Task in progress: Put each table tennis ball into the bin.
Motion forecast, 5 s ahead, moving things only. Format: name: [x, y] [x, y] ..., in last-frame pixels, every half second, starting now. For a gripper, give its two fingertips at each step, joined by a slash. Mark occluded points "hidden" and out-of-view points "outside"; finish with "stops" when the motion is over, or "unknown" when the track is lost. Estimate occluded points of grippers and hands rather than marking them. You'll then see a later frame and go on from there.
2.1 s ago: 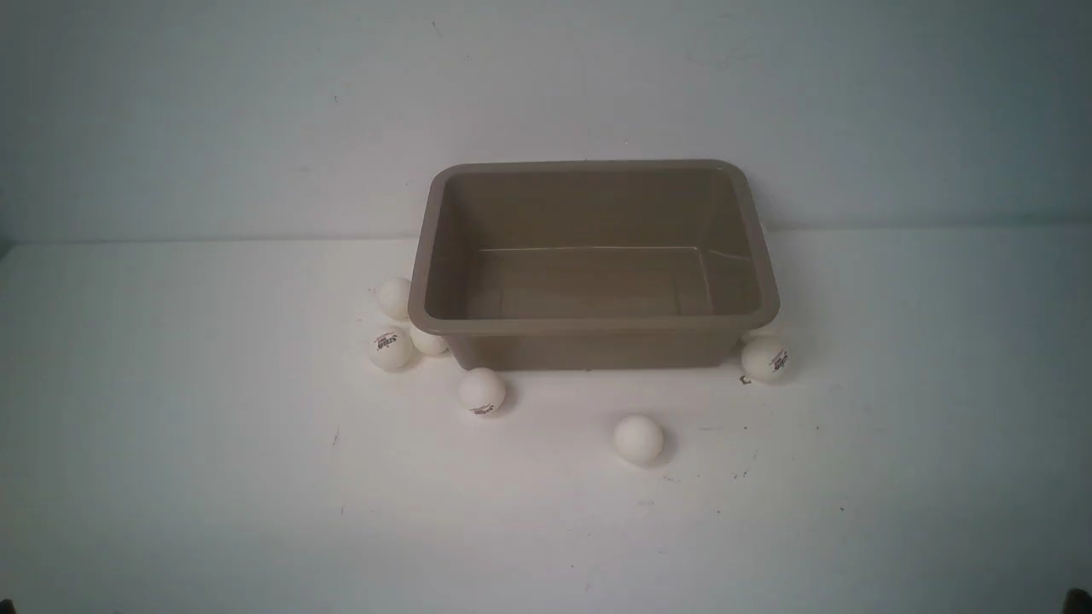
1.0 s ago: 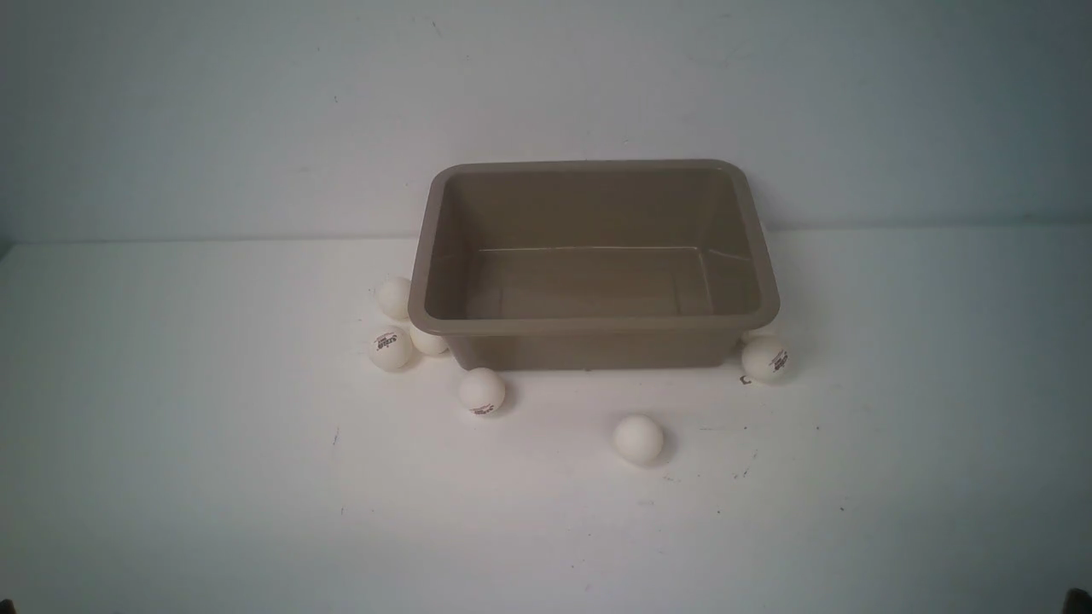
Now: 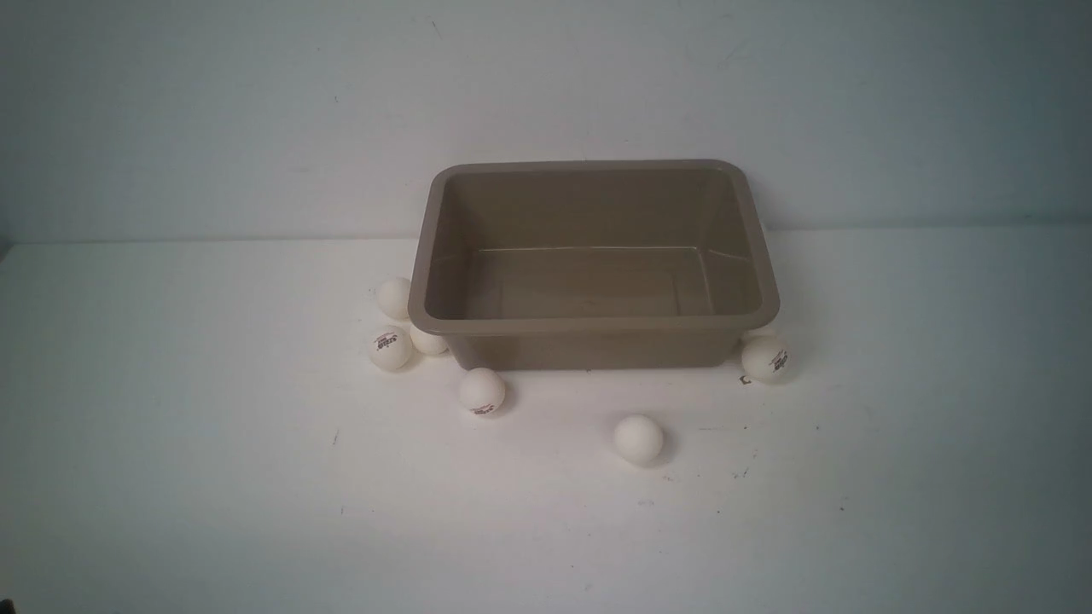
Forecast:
robot's left gripper: outside outside outside [73, 592]/[143, 587] [76, 574]/[141, 569] [66, 510]/[150, 526] [95, 445]/[177, 476] stops
robot's right gripper: outside outside outside outside outside [1016, 554]/outside [907, 469]/[964, 408] [802, 397]/[849, 361] [664, 418]/[707, 383] [623, 455]/[663, 420] [622, 451]/[660, 416]

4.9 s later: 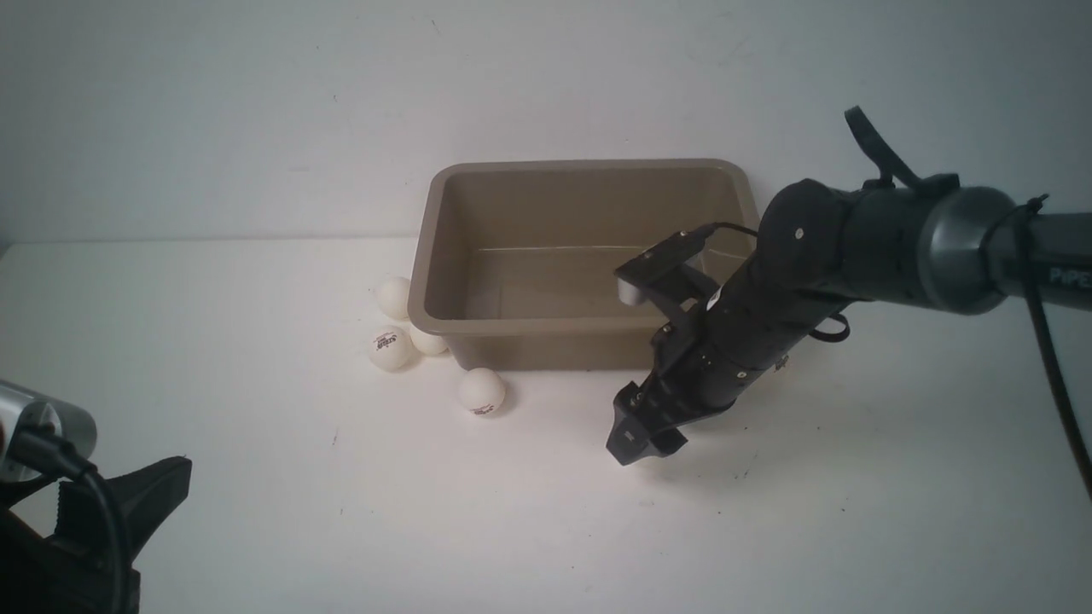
white table tennis ball: hidden hidden hidden [639, 319] [667, 261] [645, 301] [613, 293] [583, 267] [556, 247] [548, 247] [544, 249]
robot's left gripper: [94, 443]/[176, 475] [94, 444]/[177, 475] [94, 444]/[177, 475] [94, 442]/[176, 474] [103, 464]/[183, 497] [110, 468]/[189, 500] [110, 468]/[189, 500] [110, 468]/[190, 501] [211, 419]/[278, 452] [326, 400]/[379, 416] [412, 412]/[465, 431]
robot's right gripper: [619, 452]/[659, 416] [625, 448]/[658, 419] [626, 451]/[652, 429] [628, 299]/[655, 268] [667, 247]/[694, 223] [662, 252]/[707, 204] [811, 94]/[868, 41] [892, 259]/[944, 209] [835, 320]/[887, 277] [808, 291]/[860, 250] [803, 283]/[855, 242]

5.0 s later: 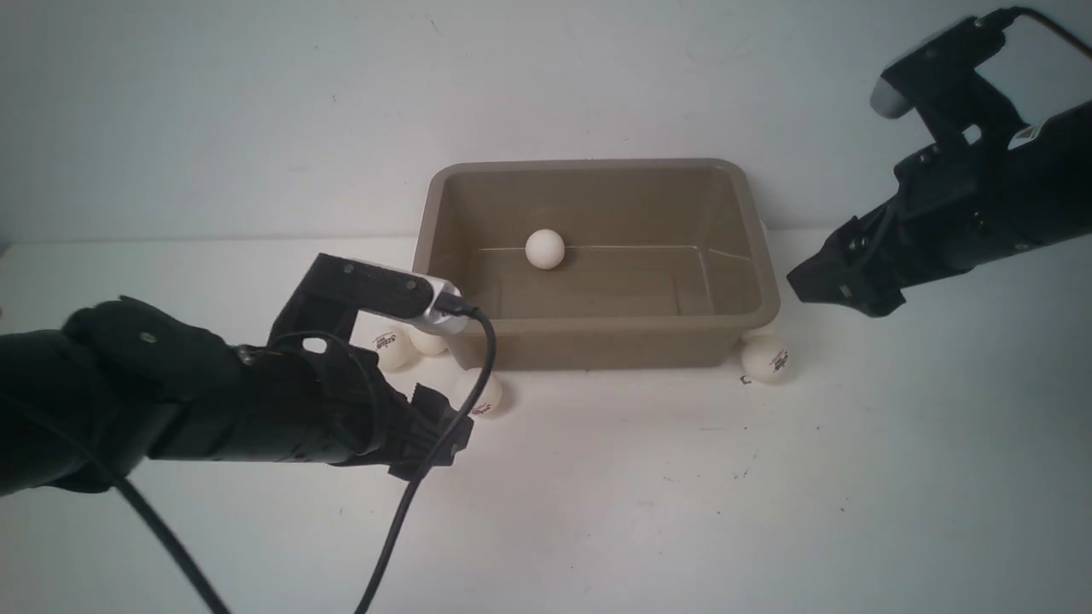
white table tennis ball: [481, 391] hidden hidden hidden [479, 389] [479, 387] [481, 381] [502, 382] [495, 385] [486, 389] hidden
robot's left gripper: [412, 412]/[465, 431] [439, 396]/[491, 406] [463, 376]/[517, 392] [450, 398]/[504, 413] [452, 380]/[506, 393] [452, 394]/[505, 407] [473, 397]/[475, 398] [493, 420]/[517, 429] [473, 416]/[538, 429] [470, 392]/[535, 403] [468, 374]/[532, 387]

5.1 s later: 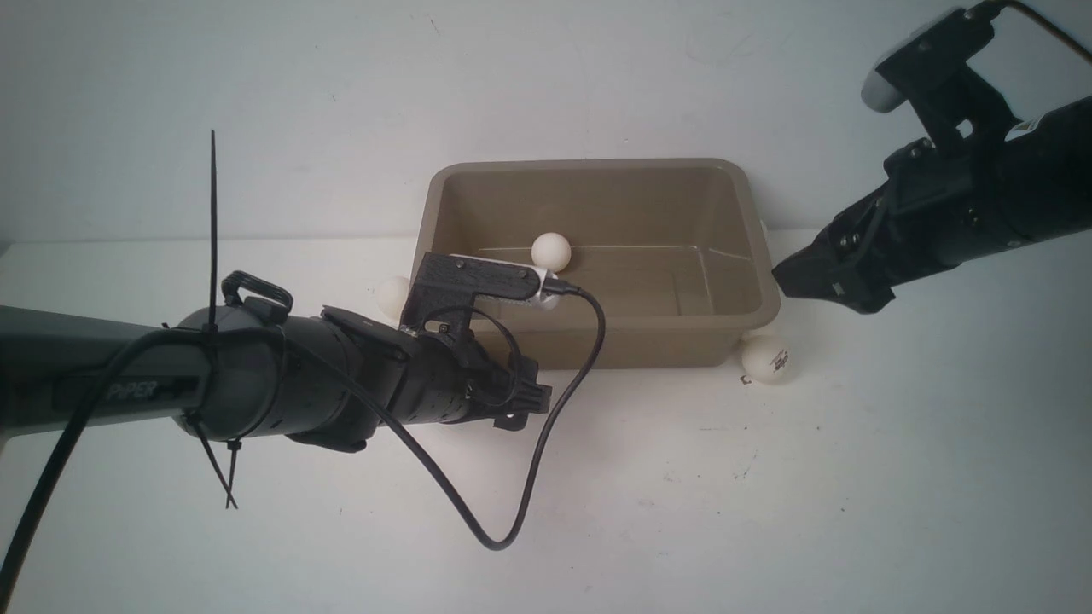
white table tennis ball: hidden hidden hidden [512, 366] [532, 222] hidden [502, 260] [497, 246] stops
robot's left gripper: [466, 374]/[531, 386] [456, 391]/[519, 404] [468, 393]/[507, 402] [513, 394]/[552, 404] [514, 218]/[552, 242] [496, 223]/[549, 257] [436, 106]/[504, 144] [472, 279]/[533, 319] [569, 367]/[623, 408] [426, 431]/[481, 471] [324, 338]/[387, 367]
robot's right gripper: [787, 277]/[836, 235] [787, 278]/[836, 235] [787, 278]/[836, 235] [787, 278]/[836, 234] [787, 279]/[836, 236] [787, 272]/[837, 229] [804, 273]/[854, 227] [805, 273]/[856, 228] [800, 269]/[852, 226] [800, 260]/[853, 217] [793, 338]/[838, 296]

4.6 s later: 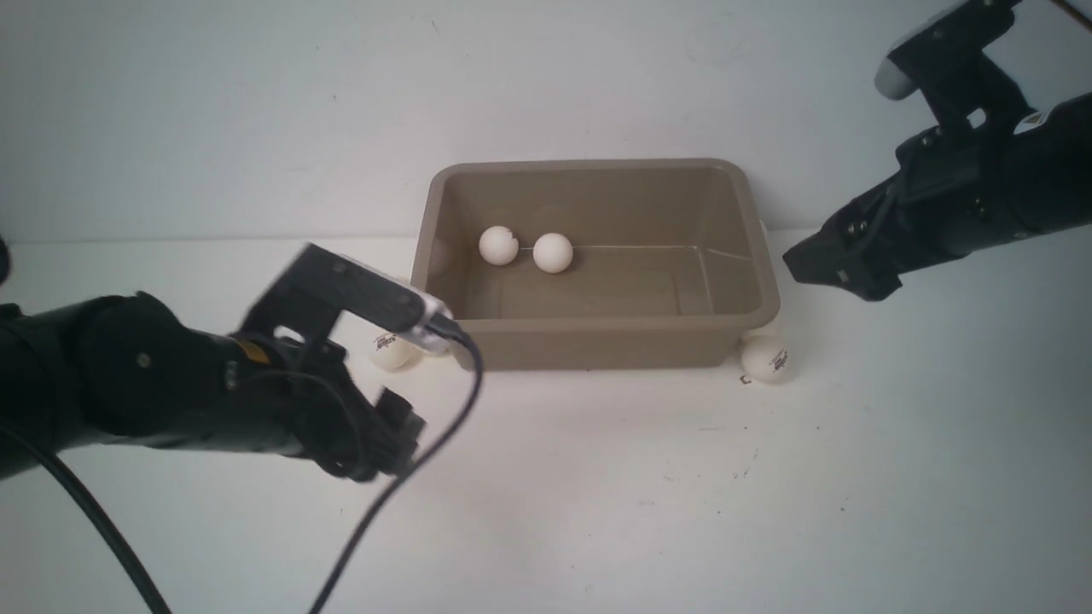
white table tennis ball: [764, 358] [764, 358] [764, 358] [764, 358] [767, 351] [770, 343] [773, 334] [790, 242] [703, 232] hidden hidden
robot's left gripper: [367, 402]/[425, 437] [324, 339]/[387, 367] [324, 339]/[388, 367] [324, 339]/[388, 367] [324, 338]/[388, 366] [324, 338]/[388, 366] [324, 337]/[388, 365] stops
robot's right gripper: [799, 263]/[852, 221] [798, 337]/[841, 293] [780, 352]/[817, 314] [764, 371]/[802, 339] [756, 368]/[797, 343] [759, 364]/[784, 350] [766, 350]/[790, 331] [778, 258]/[803, 233] [690, 245]/[713, 222] [693, 220]/[726, 186] [836, 205]/[870, 173]

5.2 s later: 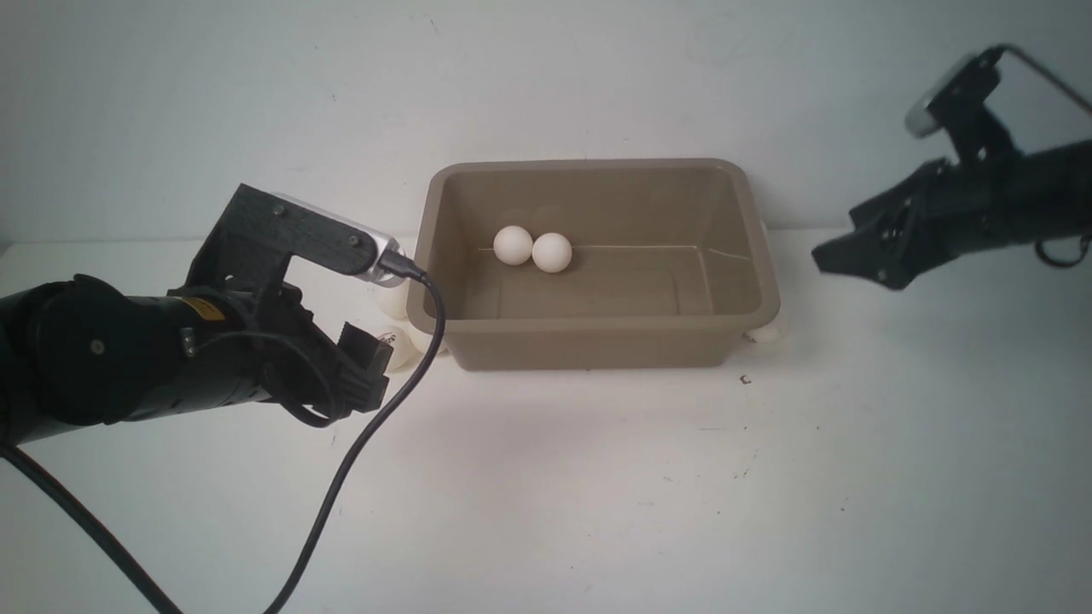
white table tennis ball: [512, 246] [515, 246] [515, 246] [515, 246] [515, 246] [515, 246] [515, 246] [515, 246] [500, 246] [490, 246] [486, 246]
white table tennis ball: [759, 322] [759, 322] [759, 322] hidden [845, 258] [794, 260] [709, 264] [624, 269] [601, 249] [619, 245] [649, 246]
robot's right gripper: [819, 253]/[849, 221] [788, 310]/[814, 280] [765, 319]/[791, 288] [750, 332]/[777, 304] [768, 317]/[788, 298] [786, 209]/[804, 188] [673, 218]/[693, 189] [767, 158]/[801, 124] [811, 254]/[837, 219] [761, 287]/[782, 247] [738, 295]/[759, 255]

